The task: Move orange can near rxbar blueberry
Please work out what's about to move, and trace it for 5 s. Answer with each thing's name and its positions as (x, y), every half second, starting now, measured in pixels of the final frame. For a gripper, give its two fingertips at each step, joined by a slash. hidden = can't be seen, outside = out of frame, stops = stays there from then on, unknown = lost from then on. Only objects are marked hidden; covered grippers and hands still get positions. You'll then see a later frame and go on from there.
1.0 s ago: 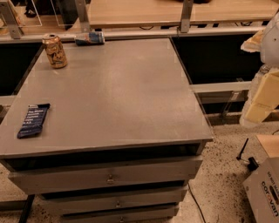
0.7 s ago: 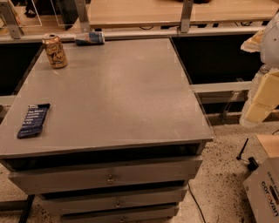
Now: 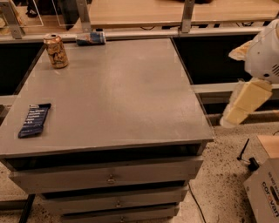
robot gripper: (226, 124)/(229, 55) (195, 112)/(201, 53) (192, 108)/(201, 48) (182, 103)/(194, 44) (151, 86)/(167, 33) (119, 70)/(137, 23) (91, 64)/(109, 21) (67, 61)/(87, 20) (53, 61)/(75, 22) (59, 61)/(79, 23) (60, 61)/(81, 26)

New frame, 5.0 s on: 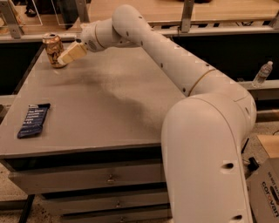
orange can: (55, 51) (55, 51) (55, 51) (55, 51) (53, 52) (51, 52) (51, 51) (50, 53) (48, 61) (46, 71) (46, 80)
robot gripper: (60, 61)/(81, 26) (56, 64)/(76, 33) (50, 67)/(71, 37) (43, 67)/(62, 39) (43, 62)/(55, 42) (43, 58)/(51, 44) (42, 57)/(51, 43) (41, 60)/(51, 45) (39, 70)/(49, 53) (38, 79)/(48, 61) (37, 89)/(48, 69)

